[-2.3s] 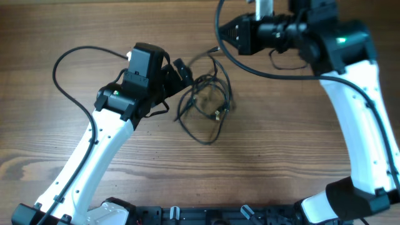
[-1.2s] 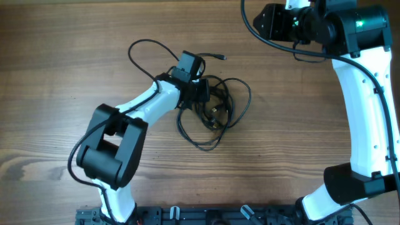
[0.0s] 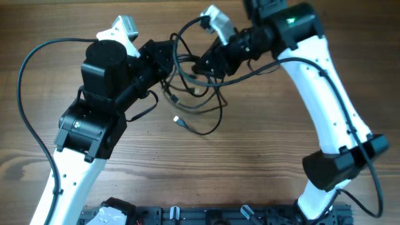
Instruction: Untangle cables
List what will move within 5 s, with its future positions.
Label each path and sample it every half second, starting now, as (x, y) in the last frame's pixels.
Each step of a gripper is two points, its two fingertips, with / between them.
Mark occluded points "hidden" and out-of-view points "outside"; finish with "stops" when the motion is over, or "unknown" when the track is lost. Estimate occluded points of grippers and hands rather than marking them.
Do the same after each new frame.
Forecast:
black cable: (198, 92) (200, 91) (198, 90) (208, 60) (217, 63) (312, 36) (331, 35) (312, 59) (306, 68) stops
black cable: (191, 80) (198, 78) (198, 79) (193, 76) (158, 86) (130, 89) (174, 83) (202, 80) (204, 79) (202, 80) (200, 81)
black cable: (185, 74) (186, 75) (186, 76) (176, 72) (141, 84) (97, 93) (154, 90) (187, 89) (180, 82) (176, 81) (175, 83)
robot's left gripper: (174, 44)/(174, 43) (169, 54)/(169, 54) (170, 55)/(170, 55) (135, 78)/(135, 78) (90, 85)/(90, 85) (40, 98)/(40, 98) (132, 64)/(132, 64) (184, 64)/(185, 64) (167, 59)/(167, 59) (141, 64)/(141, 64) (154, 59)/(154, 58)
robot's right gripper: (195, 69)/(203, 59) (213, 44)/(218, 42) (203, 74)/(208, 65) (253, 14)/(253, 14) outside outside outside outside (263, 22)/(293, 22) (203, 55)/(221, 51) (172, 51)/(187, 59)

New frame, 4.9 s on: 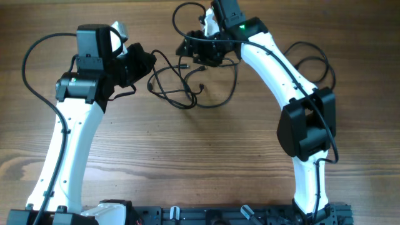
black cable: (200, 81) (226, 75) (281, 62) (336, 49) (364, 46) (375, 48) (375, 53) stops
black cable: (175, 83) (170, 84) (159, 87) (149, 91) (185, 85) (195, 89) (187, 100) (187, 100) (187, 100) (187, 99) (213, 77)
robot's left gripper: (154, 59)/(154, 58) (154, 59)/(154, 59) (117, 79)/(117, 79) (116, 83)/(116, 83) (173, 60)/(173, 60) (181, 71)/(181, 71) (158, 84)/(180, 64) (136, 85)/(158, 62) (106, 89)/(121, 60) (108, 92)/(122, 63) (109, 94)/(124, 65)
robot's right gripper: (177, 53)/(193, 60) (177, 60)/(178, 61) outside outside outside outside/(380, 2) (277, 11)/(305, 22) (207, 71)/(226, 65) (194, 103)/(205, 97) (200, 104)/(206, 99) (212, 69)/(213, 69)

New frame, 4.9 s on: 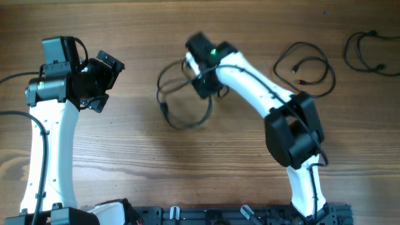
black cable: (187, 97) (305, 35) (353, 98) stops
robot's left gripper: (108, 94)/(123, 66) (139, 84)/(160, 60) (141, 84)/(163, 61) (141, 84)/(163, 61) (141, 84)/(163, 61) (141, 84)/(163, 61) (141, 85)/(163, 62) (141, 84)/(163, 61) (141, 84)/(162, 61) (134, 85)/(156, 62) (101, 81)/(136, 80)
robot's right gripper: (206, 90)/(207, 89) (369, 20)/(370, 21) (380, 42)/outside (238, 31)/(266, 24) (240, 62)/(282, 44) (263, 53)/(310, 39) (271, 78)/(310, 65) (276, 115)/(311, 106) (281, 117)/(315, 112) stops

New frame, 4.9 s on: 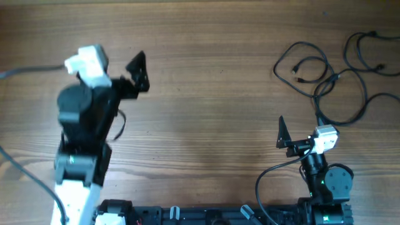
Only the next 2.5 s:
robot's left gripper: (107, 57)/(142, 55) (107, 111)/(140, 112) (112, 119)/(143, 119) stops

